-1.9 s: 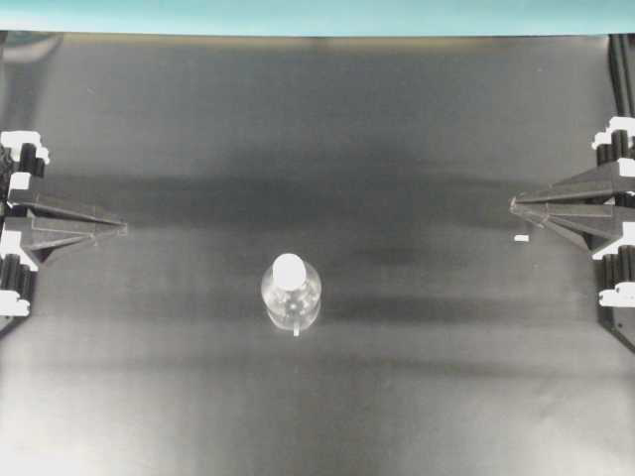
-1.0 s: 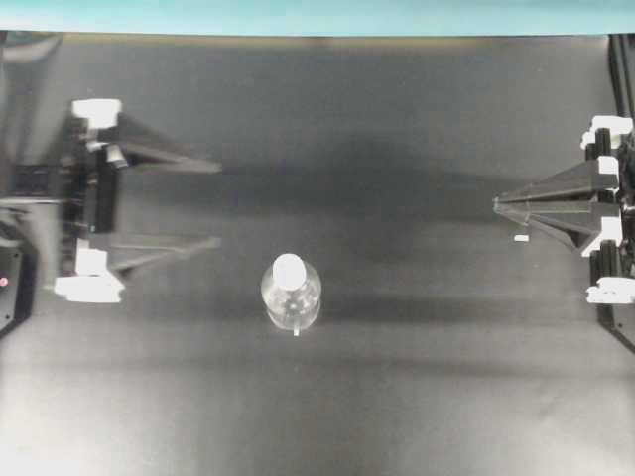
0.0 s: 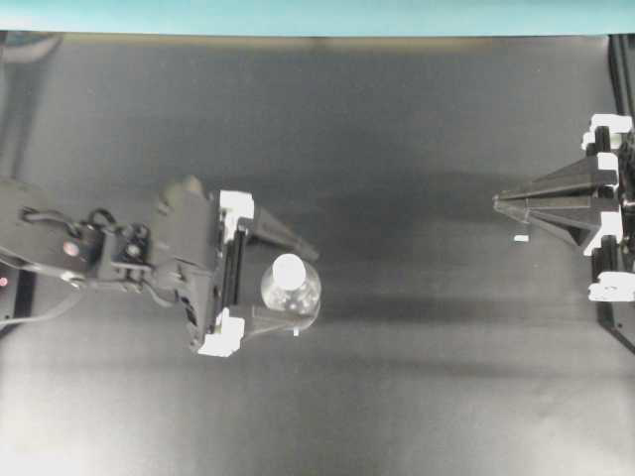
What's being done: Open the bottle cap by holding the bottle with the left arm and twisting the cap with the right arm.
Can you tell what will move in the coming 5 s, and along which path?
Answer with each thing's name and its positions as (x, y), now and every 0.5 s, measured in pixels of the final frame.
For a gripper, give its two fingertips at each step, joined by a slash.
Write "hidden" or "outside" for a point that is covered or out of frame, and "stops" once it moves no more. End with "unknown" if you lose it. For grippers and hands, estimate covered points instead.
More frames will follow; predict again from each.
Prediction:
left gripper: (319, 257)/(309, 321) (314, 264)/(311, 324) (306, 272)/(305, 329) stops
right gripper: (495, 198)/(494, 207) (497, 186)/(496, 195) (496, 184)/(495, 194) (485, 199)/(482, 214) (450, 214)/(431, 248) (408, 229)/(376, 277) (340, 242)/(298, 286) (310, 252)/(274, 286) (297, 262)/(276, 286) (291, 259)/(281, 290) (283, 258)/(289, 290)

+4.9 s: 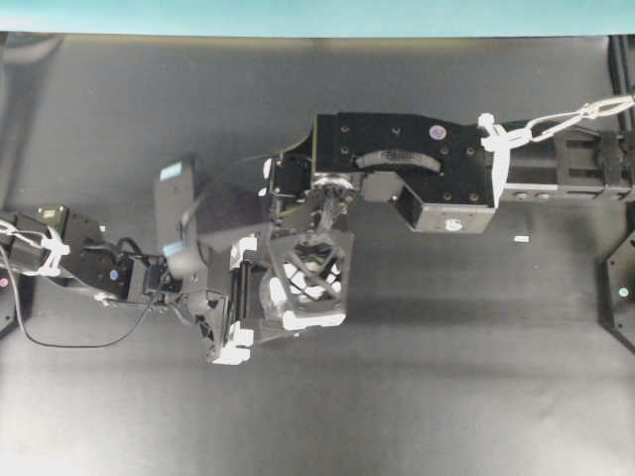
right gripper: (285, 258)/(288, 291) (277, 261)/(295, 289) (269, 251)/(303, 297) (293, 239)/(292, 288) (316, 227)/(282, 278) (320, 264)/(277, 308) (315, 269)/(274, 308) (313, 255)/(272, 294) (308, 262)/(275, 290) (304, 268)/(278, 292) (297, 267)/(283, 296)

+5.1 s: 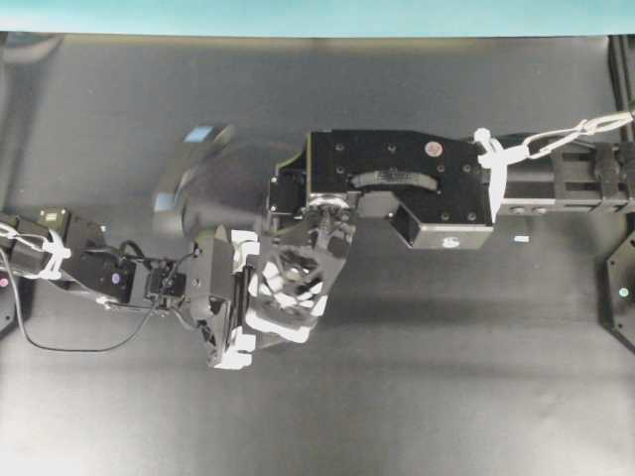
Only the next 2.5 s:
right gripper: (295, 266)/(284, 297) (283, 270)/(297, 299) (274, 264)/(304, 307) (286, 259)/(314, 313) (315, 254)/(327, 318) (344, 249)/(340, 322)

